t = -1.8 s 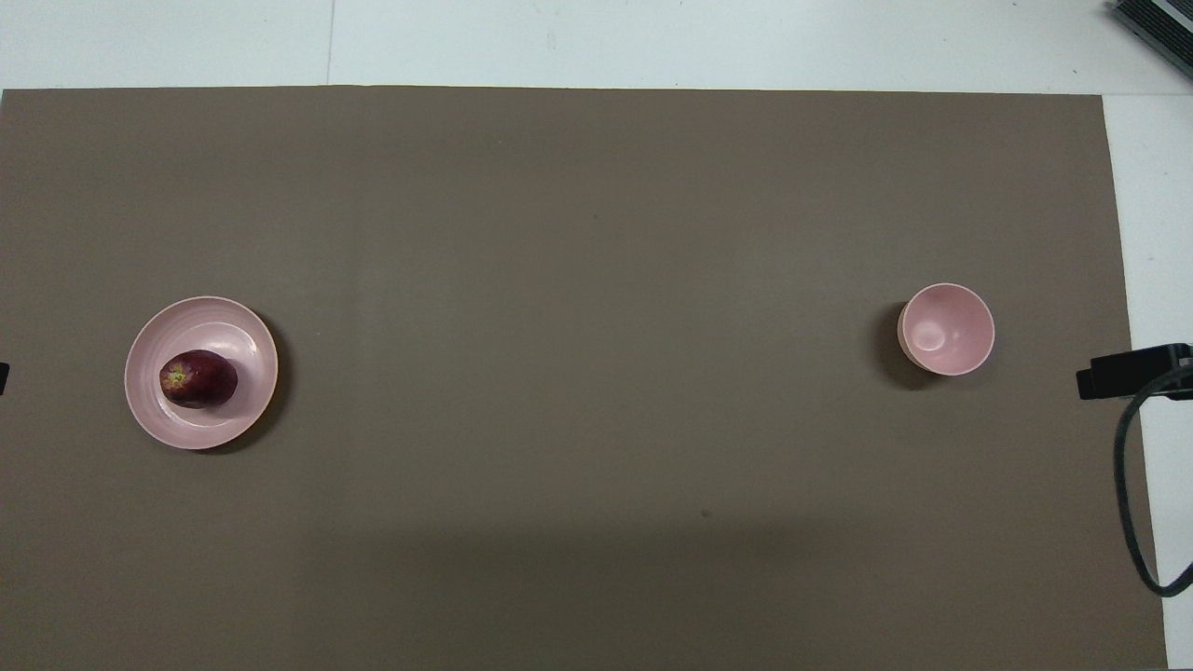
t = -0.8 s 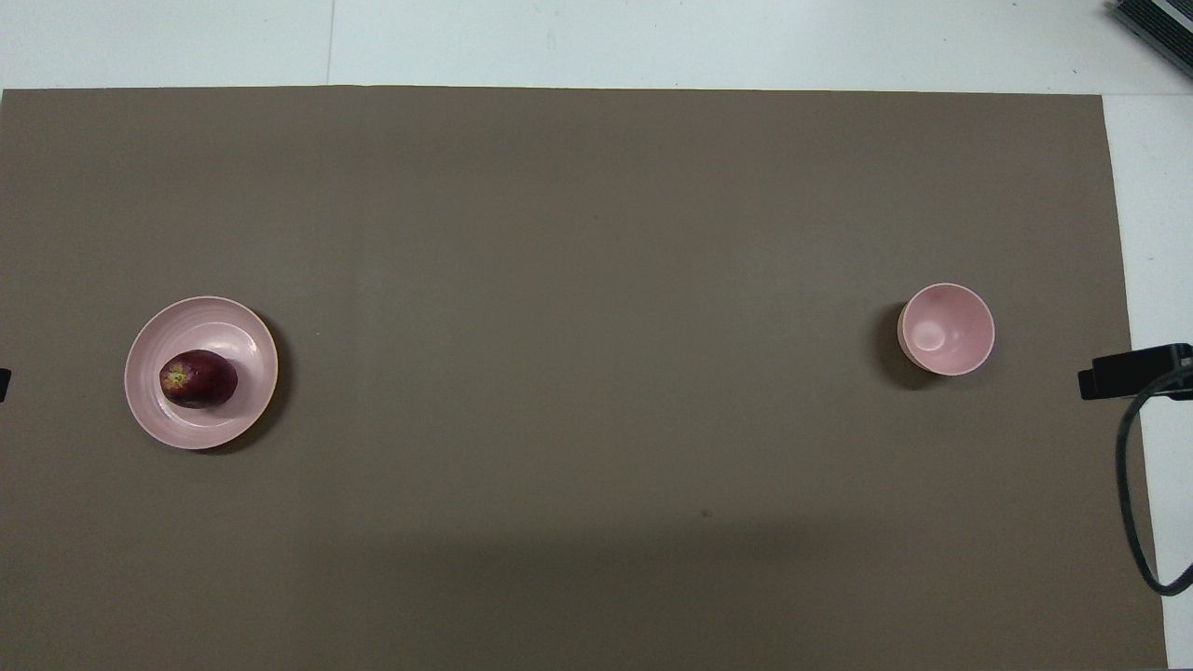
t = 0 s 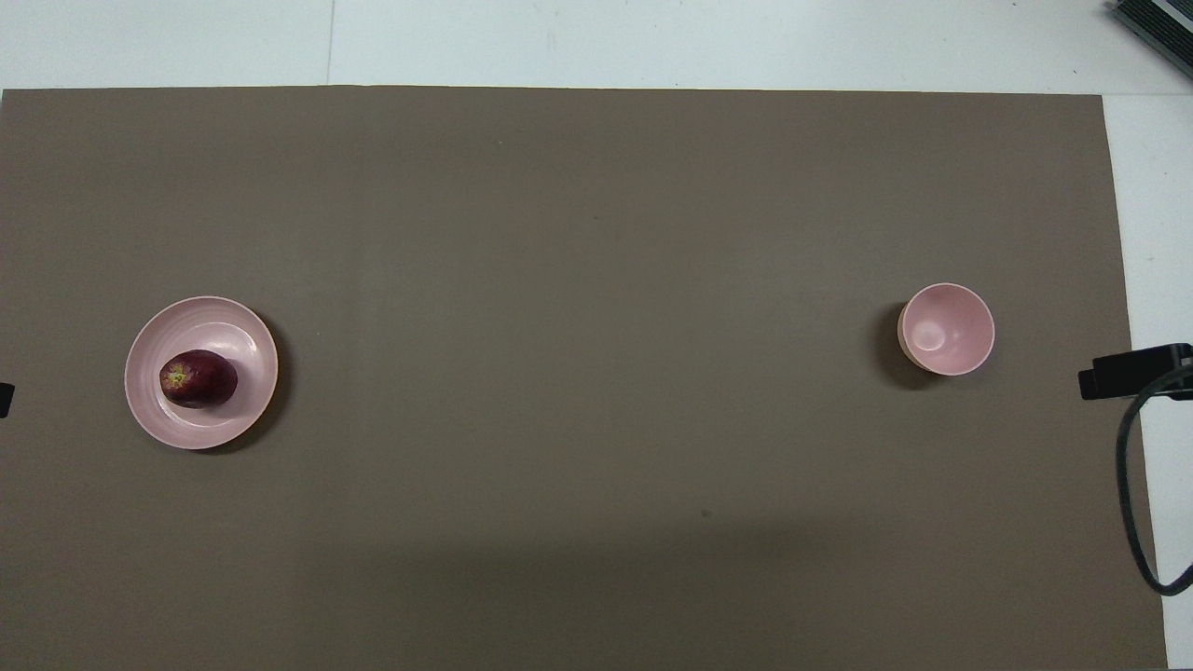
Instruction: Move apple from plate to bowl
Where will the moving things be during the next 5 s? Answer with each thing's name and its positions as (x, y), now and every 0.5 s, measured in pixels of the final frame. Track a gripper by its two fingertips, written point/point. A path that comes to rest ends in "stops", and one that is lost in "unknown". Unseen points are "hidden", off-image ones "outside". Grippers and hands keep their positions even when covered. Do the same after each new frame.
dark red apple: (198, 378) (198, 378) (198, 378) (198, 378) (198, 378) (198, 378) (198, 378) (198, 378) (205, 377) (240, 372) (378, 352)
robot's left gripper: outside (4, 404)/outside (53, 399)/outside (131, 373)/(32, 365) (144, 374)/(63, 363) (187, 373)/(114, 364) (219, 365)/(152, 362) (220, 370)/(154, 368) (217, 370)/(166, 368) (250, 364)/(199, 360) (407, 336)/(360, 346)

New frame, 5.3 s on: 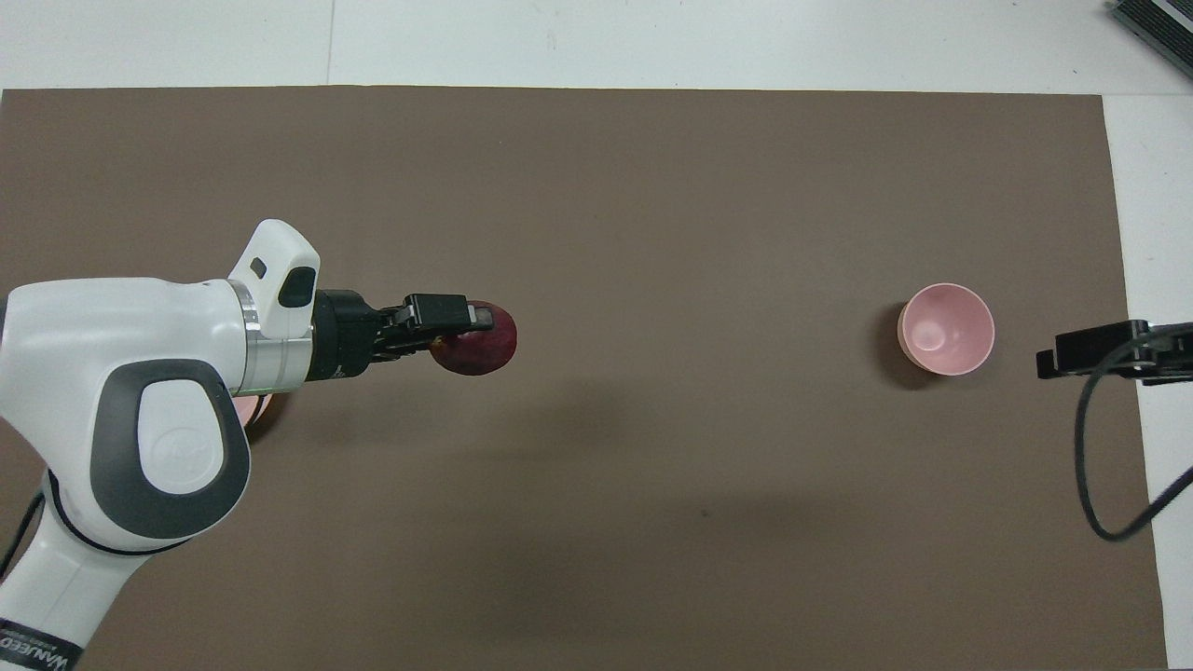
dark red apple: (474, 337) (591, 327) (665, 323) (680, 323) (684, 324) (683, 324) (680, 321) (676, 319) (682, 314) (693, 307) (744, 291)
robot's left gripper: (489, 315)/(450, 333) (603, 302)/(566, 326) (674, 298)/(633, 325) (693, 300)/(651, 327) (694, 300)/(652, 326) (696, 301)/(654, 327) (690, 296)/(649, 323) (687, 293)/(646, 320) (688, 293)/(646, 320) (701, 297)/(647, 331) (692, 300)/(640, 334)
robot's right gripper: (1141, 373)/(1044, 365) (1007, 378)/(937, 337) (897, 364)/(853, 288) (818, 356)/(787, 263) (767, 354)/(735, 263) (722, 349)/(691, 257) (708, 348)/(676, 258) (676, 360)/(644, 281) (674, 357)/(644, 285) (688, 345)/(662, 272) (738, 327)/(714, 255)

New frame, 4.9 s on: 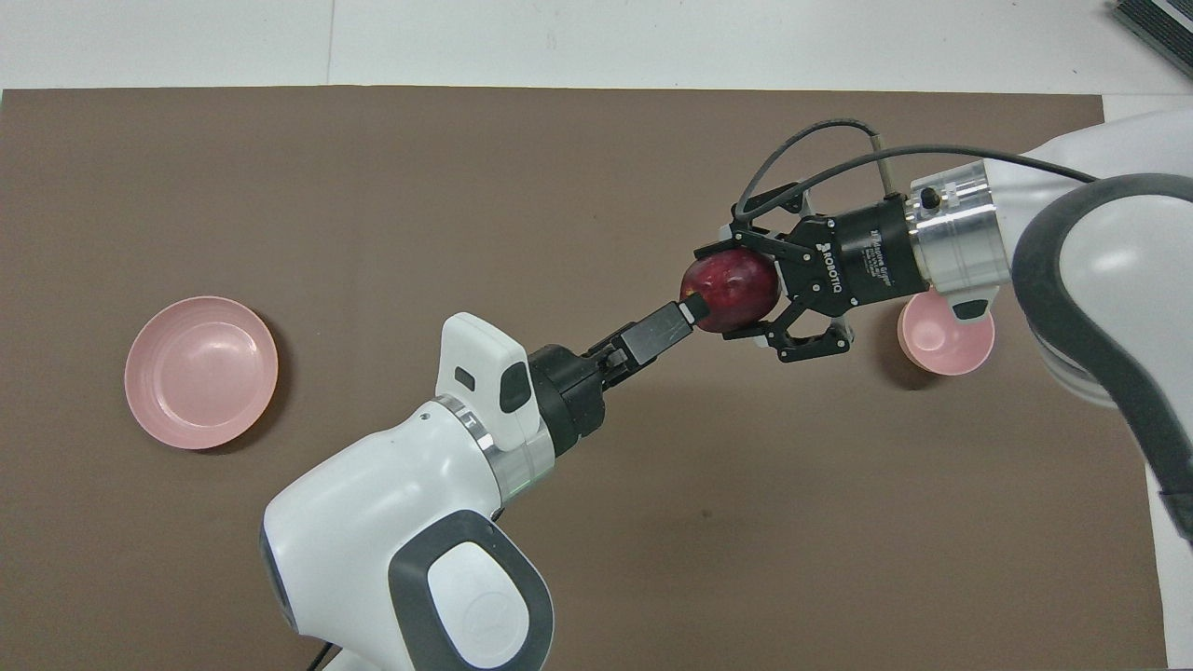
dark red apple: (731, 291) (838, 298) (922, 306) (959, 310) (966, 322) (959, 326) (951, 326) stops
robot's left gripper: (697, 301)/(644, 335) (637, 279)/(589, 314) (579, 289)/(526, 315) (473, 333)/(407, 335) (315, 324)/(234, 315) (152, 318)/(39, 310) (82, 326)/outside (67, 358)/outside (64, 357)/outside (55, 358)/outside (43, 361)/outside
robot's right gripper: (725, 329)/(702, 256) (837, 330)/(801, 275) (943, 315)/(889, 291) (983, 304)/(927, 299) (986, 317)/(932, 320) (981, 323)/(928, 327) (977, 321)/(924, 325) stops

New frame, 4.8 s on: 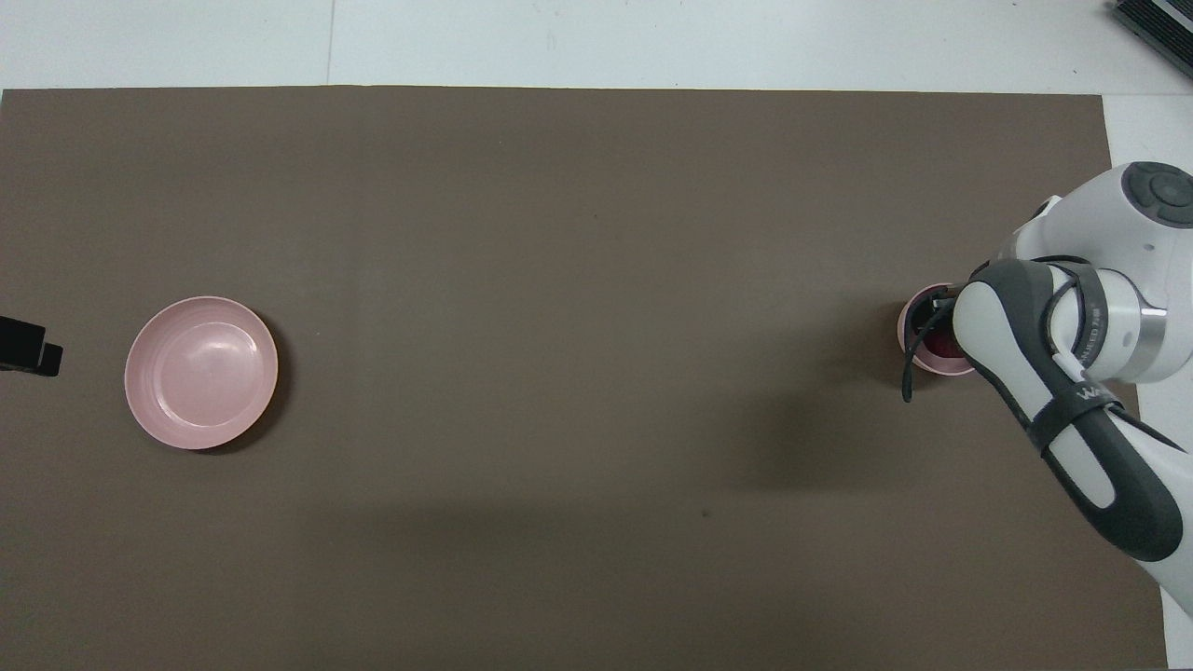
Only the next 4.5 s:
robot's right gripper: (971, 324)/(918, 328) (974, 323)/(916, 328) (980, 320)/(915, 325) (1000, 293)/(931, 298) (1047, 297)/(964, 296) (1180, 320)/(1076, 315) outside/(1129, 350) outside/(1119, 354) outside/(1112, 360) outside/(1108, 361)

